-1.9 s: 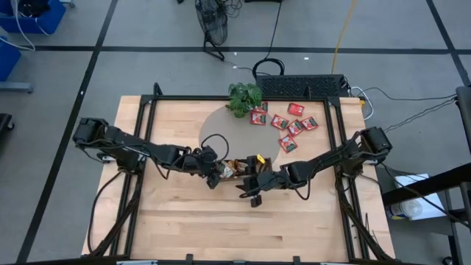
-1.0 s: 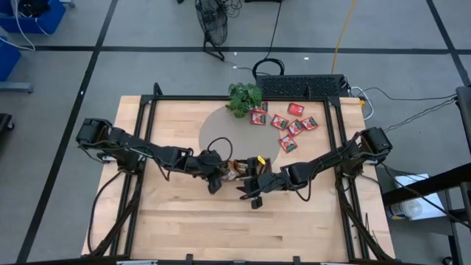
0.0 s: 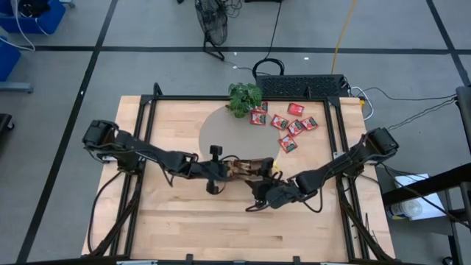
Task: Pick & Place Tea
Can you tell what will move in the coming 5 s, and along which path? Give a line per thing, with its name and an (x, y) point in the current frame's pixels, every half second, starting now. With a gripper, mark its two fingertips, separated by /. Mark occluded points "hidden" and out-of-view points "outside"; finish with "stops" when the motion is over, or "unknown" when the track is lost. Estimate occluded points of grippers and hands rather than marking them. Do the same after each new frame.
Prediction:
robot's left gripper: (231, 168)/(231, 168) (236, 169)/(236, 169) (240, 167)/(239, 171) (240, 164)/(239, 174) (230, 164)/(226, 176) (192, 142)/(191, 154) (186, 143)/(186, 154) stops
robot's right gripper: (245, 178)/(246, 170) (250, 175)/(253, 166) (252, 175)/(254, 166) (252, 175)/(254, 166) (271, 163)/(274, 154) (290, 142)/(295, 135) (302, 129)/(307, 124) (301, 128)/(306, 123) (307, 127)/(311, 124) (306, 127)/(306, 127) (302, 126)/(306, 123)

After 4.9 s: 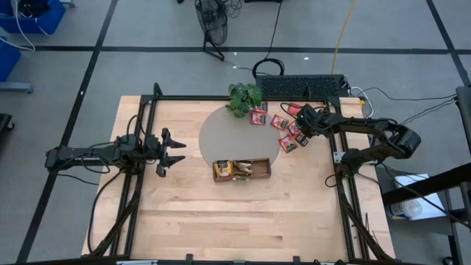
red tea packet: hidden hidden hidden hidden (285, 127) (261, 155) (260, 158) (259, 160) (258, 163) stops
red tea packet: (295, 128) (295, 128) (296, 129) (297, 130) (301, 141) stops
robot's right gripper: (304, 127)/(306, 125) (299, 123)/(307, 117) (302, 127)/(307, 123) (304, 127)/(304, 127) (284, 132)/(284, 132) (261, 160)/(261, 160) (259, 164)/(260, 162) (258, 168)/(259, 159) (258, 161)/(259, 154) (258, 161)/(258, 160) (258, 160)/(258, 160)

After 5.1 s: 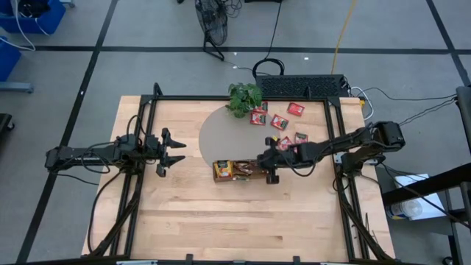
red tea packet: (301, 140) (301, 140) hidden hidden hidden hidden (288, 137) (276, 145) (267, 152) (258, 158) (258, 163)
robot's right gripper: (258, 160)/(258, 160) (256, 158)/(256, 156) (264, 149)/(266, 142) (294, 149)/(296, 141) (296, 145)/(299, 138) (297, 146)/(298, 144) (289, 143)/(289, 143) (266, 159)/(266, 159) (262, 163)/(262, 163) (259, 167)/(259, 162) (258, 165)/(259, 158)

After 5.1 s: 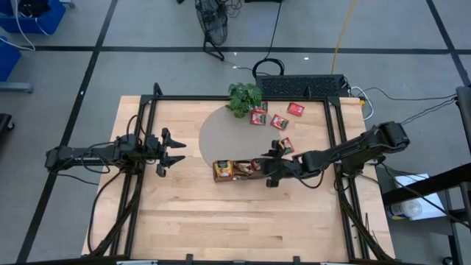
red tea packet: (285, 146) (285, 146) (284, 146) (283, 146) (280, 147) (271, 154) (262, 162) (257, 164) stops
robot's right gripper: (259, 163)/(261, 155) (283, 146)/(287, 139) (283, 146)/(288, 138) (283, 147)/(287, 142) (283, 143)/(283, 143) (271, 145)/(271, 145) (261, 165)/(261, 165) (258, 163)/(259, 162) (260, 159)/(263, 154) (259, 161)/(262, 156) (254, 167)/(256, 162)

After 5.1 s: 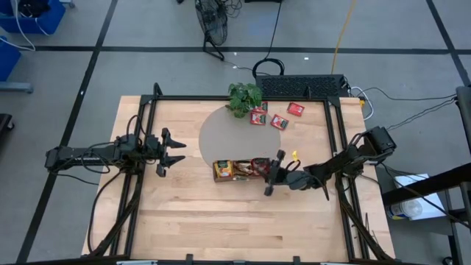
robot's right gripper: (254, 168)/(255, 163) (263, 177)/(263, 170) (266, 176)/(266, 169) (262, 170)/(262, 169) (265, 162)/(265, 162) (267, 172)/(267, 172) (265, 169)/(265, 169) (263, 165)/(263, 165) (257, 159)/(256, 156) (259, 157)/(257, 151) (266, 167)/(266, 167)

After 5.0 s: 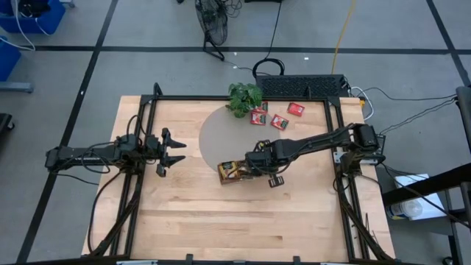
robot's right gripper: (265, 167)/(265, 167) (266, 171)/(266, 171) (264, 174)/(264, 174) (259, 168)/(259, 168) (258, 162)/(258, 162) (256, 159)/(256, 159) (284, 123)/(287, 117) (295, 117)/(300, 108) (296, 117)/(299, 109) (301, 115)/(302, 115) (291, 111)/(291, 111)

